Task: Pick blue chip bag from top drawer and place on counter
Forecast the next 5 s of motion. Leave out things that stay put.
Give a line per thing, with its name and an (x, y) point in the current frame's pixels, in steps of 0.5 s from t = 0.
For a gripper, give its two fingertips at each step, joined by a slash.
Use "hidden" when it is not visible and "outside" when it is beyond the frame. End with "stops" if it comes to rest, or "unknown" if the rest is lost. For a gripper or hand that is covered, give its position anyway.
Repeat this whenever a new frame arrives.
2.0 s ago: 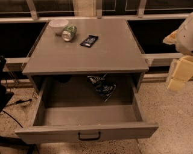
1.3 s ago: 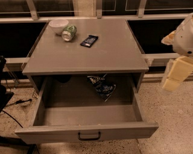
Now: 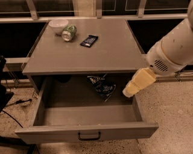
robot gripper: (126, 94)/(148, 55) (127, 95)/(149, 56) (124, 99)/(147, 63) (119, 104)/(145, 71) (112, 107)/(142, 78) (106, 109)/(138, 84) (100, 106)/(136, 82) (101, 108)/(138, 84) (102, 108)/(139, 88) (102, 103)/(139, 85) (97, 97)/(133, 81)

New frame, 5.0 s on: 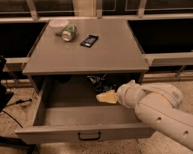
robot gripper: (97, 97)/(133, 81) (95, 96)/(129, 80) (92, 95)/(125, 80) (89, 94)/(121, 81) (86, 95)/(116, 82) (84, 97)/(115, 84) (83, 97)/(114, 84) (84, 97)/(114, 84) stops

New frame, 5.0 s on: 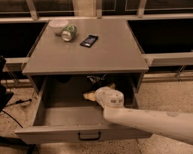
blue chip bag: (102, 87) (99, 86) (98, 86) (97, 86) (97, 86) (96, 85) (95, 86) (95, 90) (96, 94) (95, 94) (92, 94)
robot gripper: (84, 95)/(114, 83) (90, 92)/(109, 85) (94, 89)/(105, 86) (96, 89)/(102, 86) (95, 89)/(101, 86) (95, 89)/(100, 86) (95, 90)/(99, 87) (95, 93)/(100, 90) (98, 97)/(102, 93) (96, 97)/(100, 93) (93, 96)/(98, 93)

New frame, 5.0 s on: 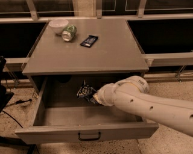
blue chip bag: (92, 94) (93, 90) (97, 88) (100, 81) (97, 73) (92, 64) (86, 58) (80, 55) (78, 54) (78, 54) (79, 56)
robot gripper: (93, 96)/(98, 93) (95, 91)/(99, 87) (100, 88)/(103, 84) (103, 81)/(106, 76) (101, 72)/(104, 67) (96, 63)/(99, 58) (89, 57)/(92, 52) (83, 54)/(86, 50) (81, 54)/(84, 49) (81, 54)/(84, 49) (79, 61)/(86, 45)

